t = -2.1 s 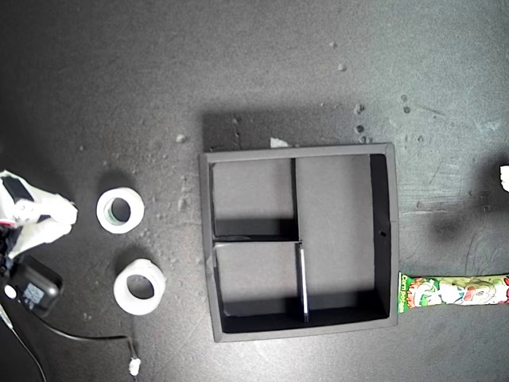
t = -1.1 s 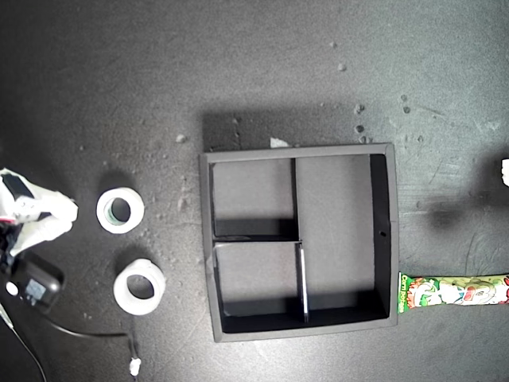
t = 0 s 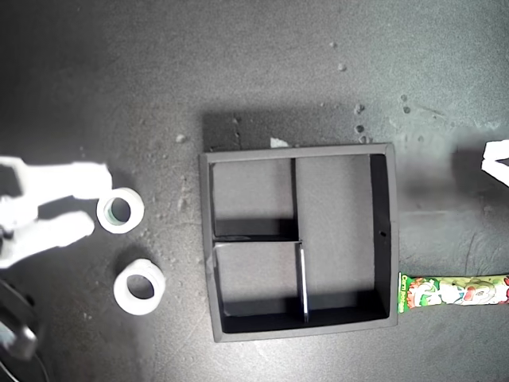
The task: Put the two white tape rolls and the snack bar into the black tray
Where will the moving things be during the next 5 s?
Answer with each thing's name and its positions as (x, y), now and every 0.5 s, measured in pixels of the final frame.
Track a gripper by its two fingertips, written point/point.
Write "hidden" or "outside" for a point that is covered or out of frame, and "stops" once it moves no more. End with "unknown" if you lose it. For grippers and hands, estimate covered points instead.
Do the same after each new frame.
narrow white tape roll: (120, 210) (120, 210) (120, 210) (146, 229) (171, 247) (196, 266) (231, 287) (258, 302) (257, 295) stops
robot's left gripper: (102, 222)/(113, 199) (102, 254)/(117, 230) (100, 248)/(115, 226) (104, 235)/(109, 227) (108, 230)/(109, 227) (184, 281)/(186, 279) (236, 310)/(238, 309) (241, 326)/(243, 325) (241, 322)/(259, 309) (222, 322)/(236, 311) (113, 362)/(124, 352)
robot's right gripper: (483, 172)/(483, 172) (478, 174)/(479, 165) (478, 174)/(479, 164) (477, 171)/(481, 147) (492, 169)/(500, 120) (486, 280)/(471, 227) (481, 351)/(465, 301) (478, 349)/(460, 303) (477, 346)/(459, 301) (481, 326)/(471, 298) (477, 309)/(477, 307)

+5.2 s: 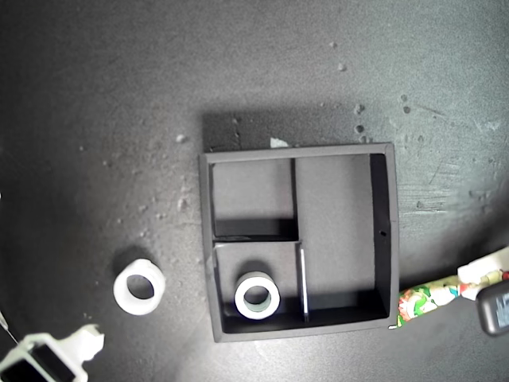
wide white tape roll: (139, 287) (139, 287) (136, 283) (132, 277) (137, 275) (210, 252) (254, 217) (262, 196) stops
green wrapped snack bar: (472, 286) (477, 260) (457, 246) (420, 240) (386, 241) (349, 229) (340, 225) stops
robot's left gripper: (74, 357)/(83, 346) (85, 338)/(94, 325) (114, 313)/(124, 298) (131, 304)/(140, 290) (112, 291)/(114, 289) (203, 280)/(205, 278) (224, 253)/(231, 245) (168, 243)/(169, 242) (69, 220)/(69, 219) (73, 208)/(73, 208) (73, 203)/(74, 203)
robot's right gripper: (469, 292)/(469, 291) (482, 272)/(482, 270) (484, 275)/(483, 274) (435, 265)/(434, 265) (381, 258)/(380, 258) (387, 274)/(344, 251) (436, 302)/(418, 274) (480, 311)/(480, 310) outside (486, 200)/(486, 200) (497, 196)/(497, 196)

